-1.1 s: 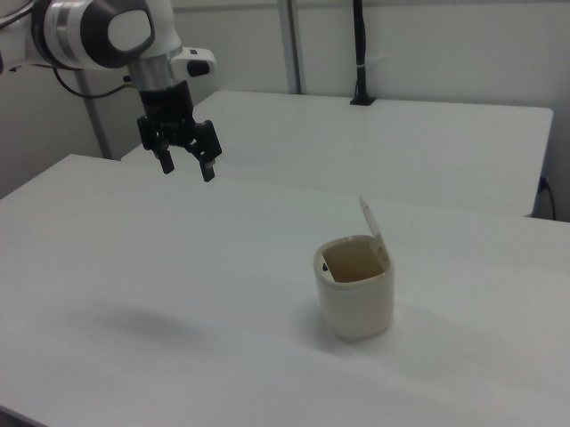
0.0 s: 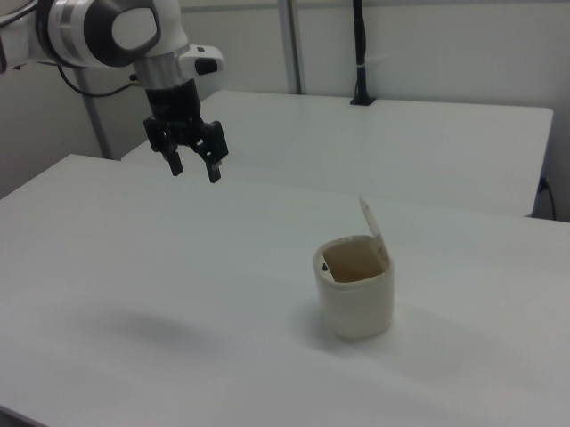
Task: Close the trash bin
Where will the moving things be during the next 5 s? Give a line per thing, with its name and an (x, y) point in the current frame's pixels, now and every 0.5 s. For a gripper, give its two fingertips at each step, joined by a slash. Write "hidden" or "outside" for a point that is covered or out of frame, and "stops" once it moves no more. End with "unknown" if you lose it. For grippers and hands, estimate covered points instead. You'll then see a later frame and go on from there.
gripper: (216, 180)/(181, 174) (211, 184)/(197, 181) (243, 181)/(230, 178) (292, 172)/(288, 169) (353, 161)/(352, 160) (383, 186)/(383, 185) (387, 198)/(386, 198) (365, 214)/(364, 214) (329, 237)/(329, 237) (323, 250)/(323, 249) (330, 248)/(330, 248)

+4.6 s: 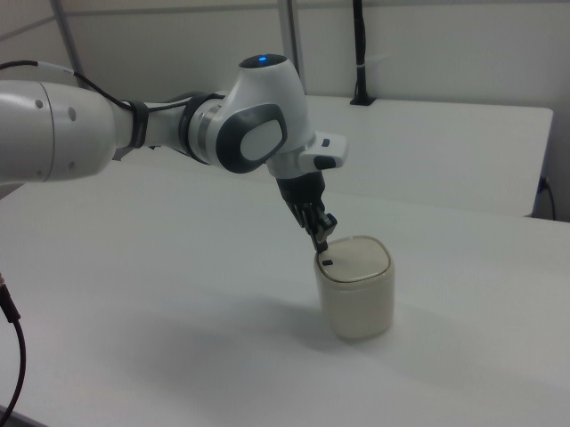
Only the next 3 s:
small cream trash bin with hinged lid: (354, 286) (362, 288) (369, 290) stops
gripper: (323, 250)/(323, 250) (331, 249)/(331, 248) (340, 250)/(340, 249) (341, 253)/(340, 253) (343, 267)/(343, 266) (344, 267)/(343, 267) (332, 257)/(326, 251)

